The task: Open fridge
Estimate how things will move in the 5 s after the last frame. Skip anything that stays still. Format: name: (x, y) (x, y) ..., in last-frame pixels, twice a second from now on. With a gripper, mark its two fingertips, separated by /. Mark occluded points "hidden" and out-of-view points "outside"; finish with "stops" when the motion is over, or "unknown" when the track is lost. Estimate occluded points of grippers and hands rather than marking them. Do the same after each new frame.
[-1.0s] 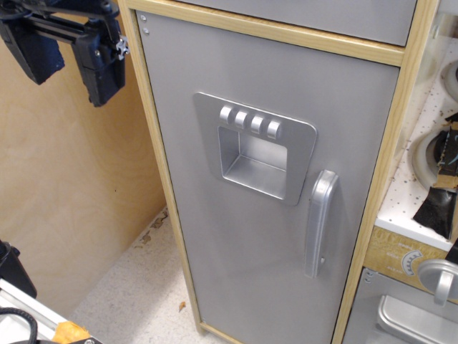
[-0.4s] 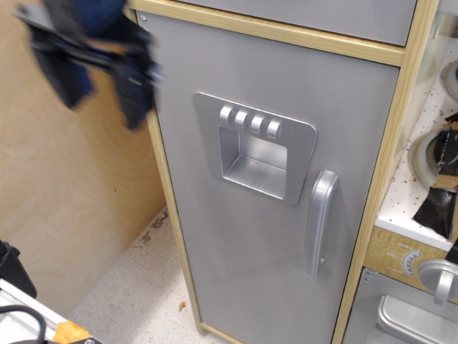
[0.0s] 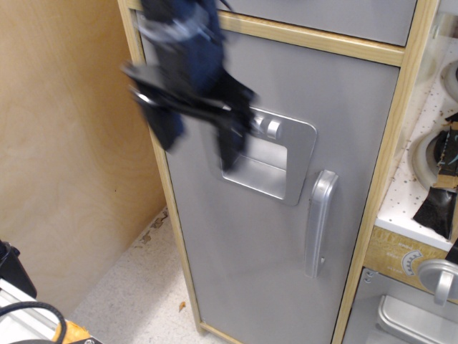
grey toy fridge door: (263, 189) (263, 189) (263, 189) (263, 189) (258, 195) (249, 203) (237, 214) (238, 213) (242, 210) (234, 214) (225, 217)
black robot gripper: (167, 150)/(228, 171) (257, 186)/(312, 206) (284, 185)/(332, 203) (302, 198)/(345, 211) (291, 216)/(325, 227) (271, 242)/(304, 253) (243, 295)/(312, 316) (327, 285)/(398, 310) (411, 272)/(457, 294) (357, 253)/(406, 274) (302, 234)/(353, 255)

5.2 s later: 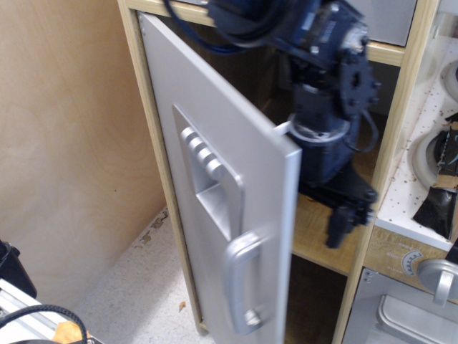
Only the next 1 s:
grey toy fridge door: (222, 219) (170, 228) (140, 233)
black robot gripper: (281, 226)/(332, 247) (204, 187)/(254, 210) (159, 164)/(208, 187)

